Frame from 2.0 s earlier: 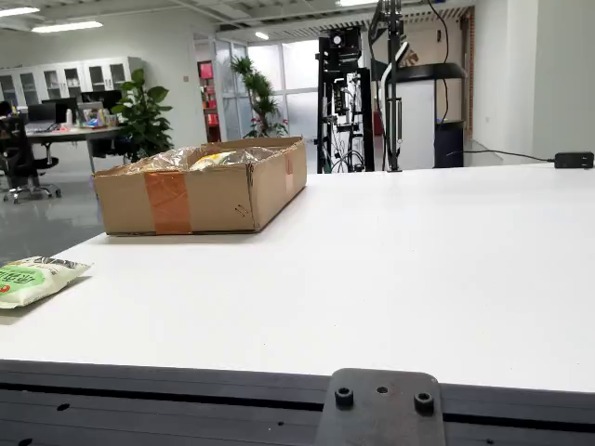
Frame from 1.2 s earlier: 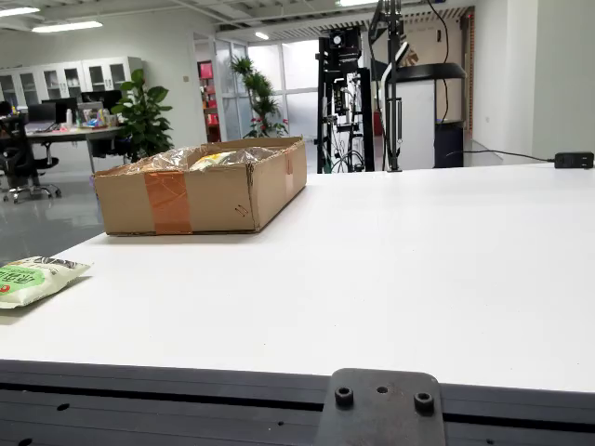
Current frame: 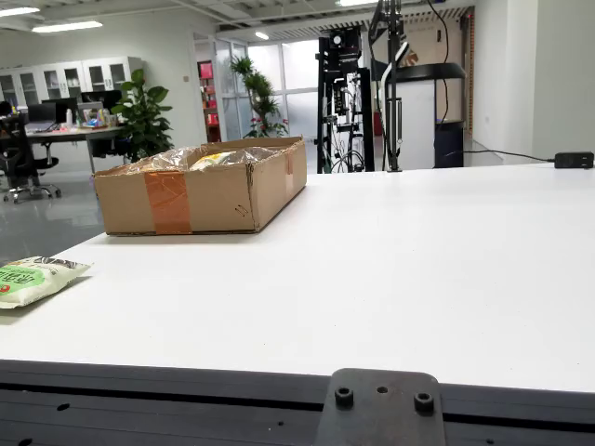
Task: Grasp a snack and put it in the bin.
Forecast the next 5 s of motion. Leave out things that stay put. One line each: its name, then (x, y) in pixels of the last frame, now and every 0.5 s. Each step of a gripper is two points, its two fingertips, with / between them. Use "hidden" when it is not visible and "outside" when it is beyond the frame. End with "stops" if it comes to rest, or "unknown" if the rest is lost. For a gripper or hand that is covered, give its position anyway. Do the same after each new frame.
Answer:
red two-finger gripper: outside outside (282, 53)/(277, 49) (206, 101)/(194, 92) (165, 128)/(141, 124) (100, 150)/(75, 146) (69, 191)/(41, 185) (49, 221)/(18, 214) (38, 248)/(4, 241) (37, 273)/(1, 264) (45, 283)/(7, 271)

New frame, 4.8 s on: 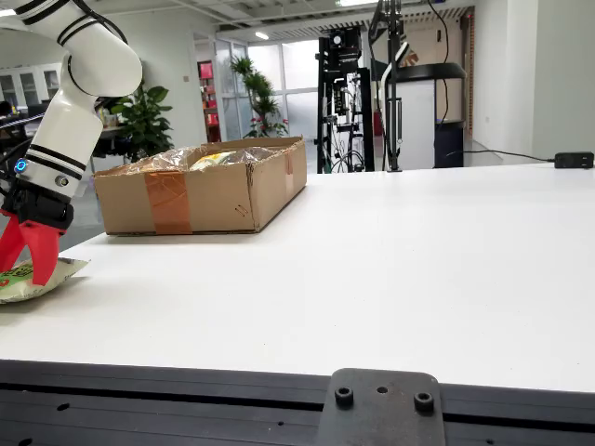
green and white snack bag: (24, 279) (34, 275) (46, 268) (69, 243) (93, 184) (95, 123) (114, 85) (162, 71) (192, 61) (217, 122) (228, 164)
red two-finger gripper: (39, 283)/(0, 273) (53, 283)/(18, 267) (63, 283)/(40, 264) (82, 258)/(67, 244) (105, 197)/(95, 188) (108, 138)/(102, 132) (127, 100)/(123, 96) (173, 85)/(169, 82) (202, 72)/(197, 71) (215, 69)/(209, 67) (225, 67)/(219, 64)

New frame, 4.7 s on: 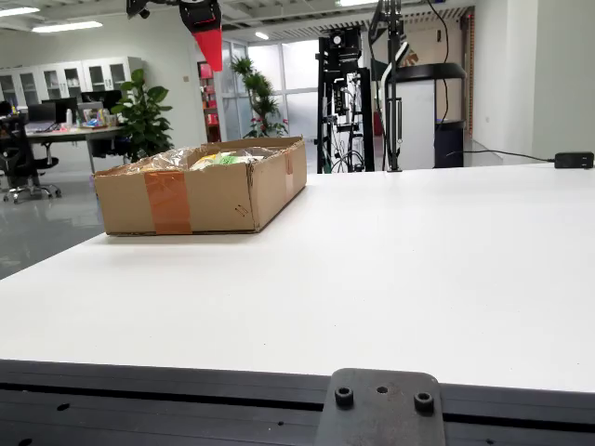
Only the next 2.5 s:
red two-finger gripper: (218, 71)/(212, 68) (229, 65)/(224, 62) (241, 59)/(235, 57) (215, 38)/(208, 35) outside outside

